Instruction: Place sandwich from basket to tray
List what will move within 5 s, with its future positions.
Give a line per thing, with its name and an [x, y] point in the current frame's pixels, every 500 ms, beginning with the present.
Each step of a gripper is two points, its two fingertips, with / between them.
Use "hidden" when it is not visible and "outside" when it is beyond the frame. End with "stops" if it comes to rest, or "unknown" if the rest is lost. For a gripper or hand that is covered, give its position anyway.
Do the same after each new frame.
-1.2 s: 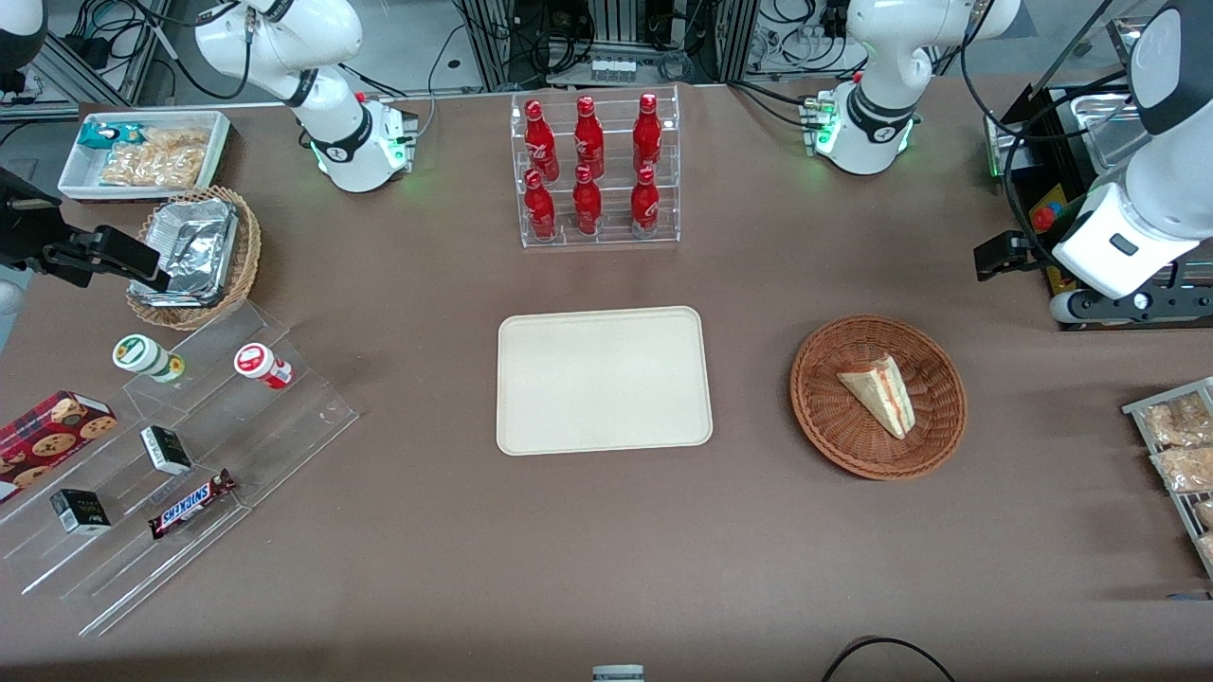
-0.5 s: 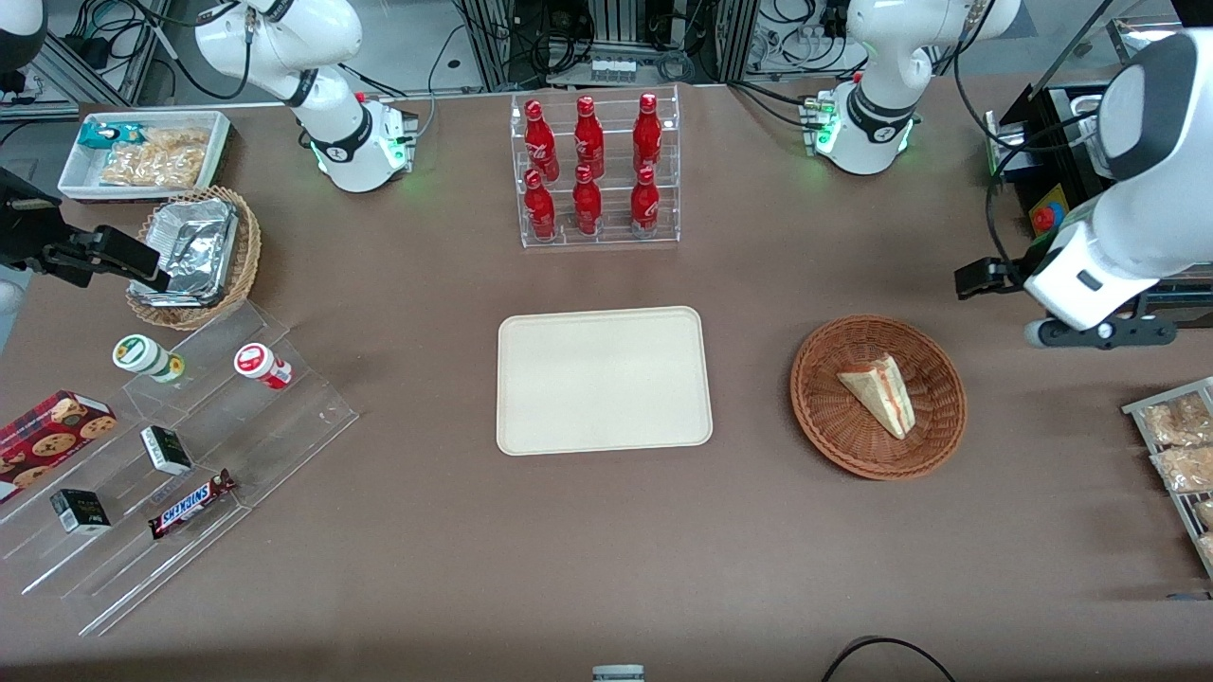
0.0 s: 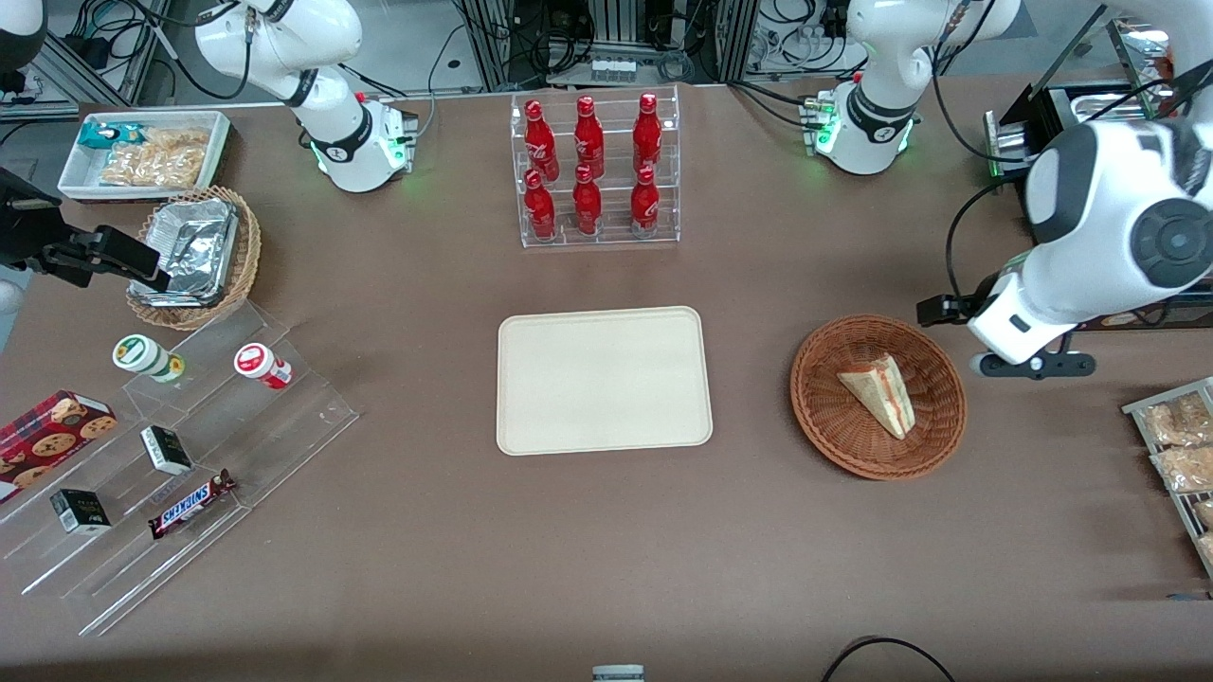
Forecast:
triangular sandwich: [879, 394] [879, 394] [879, 394] [879, 394] [880, 397] [883, 405] [881, 388] [799, 379] [711, 381] [652, 383] [627, 385]
gripper: [926, 320]/[989, 319] [902, 342]/[959, 337] [880, 373]/[925, 349] [866, 387]/[902, 355] [864, 390]/[895, 362] [877, 392]/[886, 383] [876, 372]/[883, 368] [801, 350]/[809, 348] [707, 349]/[715, 347] [646, 353]/[654, 352] [612, 356]/[619, 354]

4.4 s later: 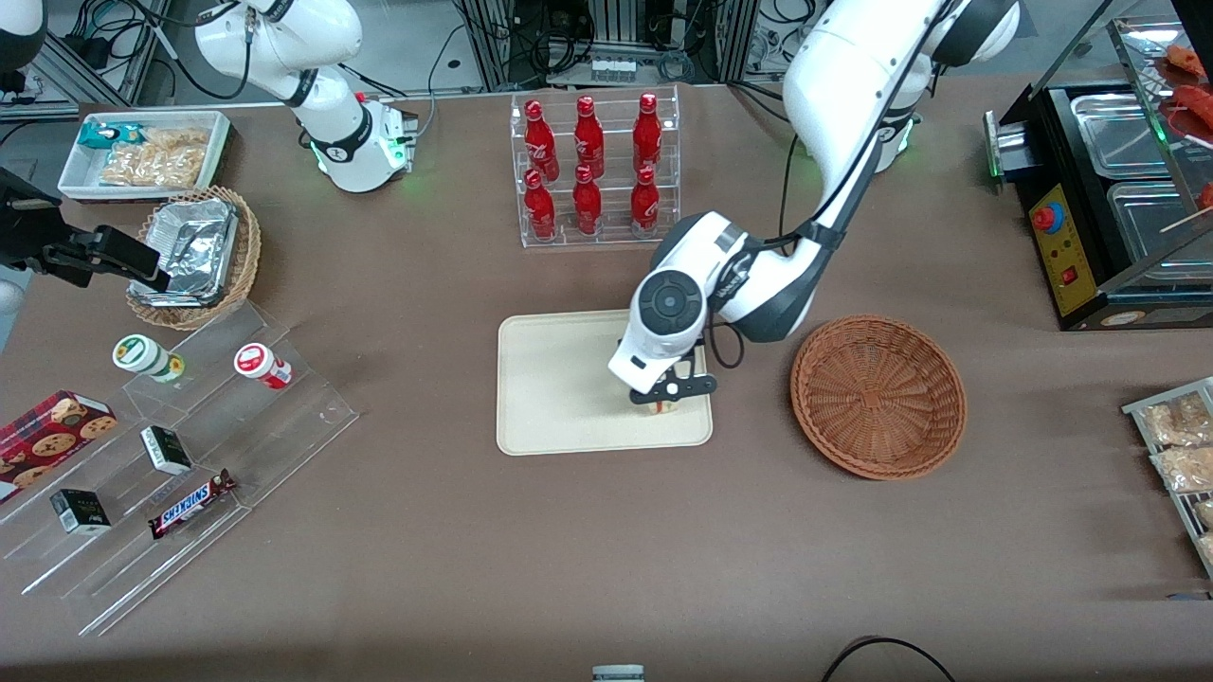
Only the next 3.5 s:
triangular sandwich: [658, 383] [633, 385] [610, 386] stops
gripper: [656, 352]/[663, 351] [617, 355]/[625, 354] [604, 365]/[612, 363] [580, 369]/[623, 359] [620, 367]/[675, 352] [711, 375]/[769, 362] [825, 342]/[889, 336] [915, 296]/[985, 293]

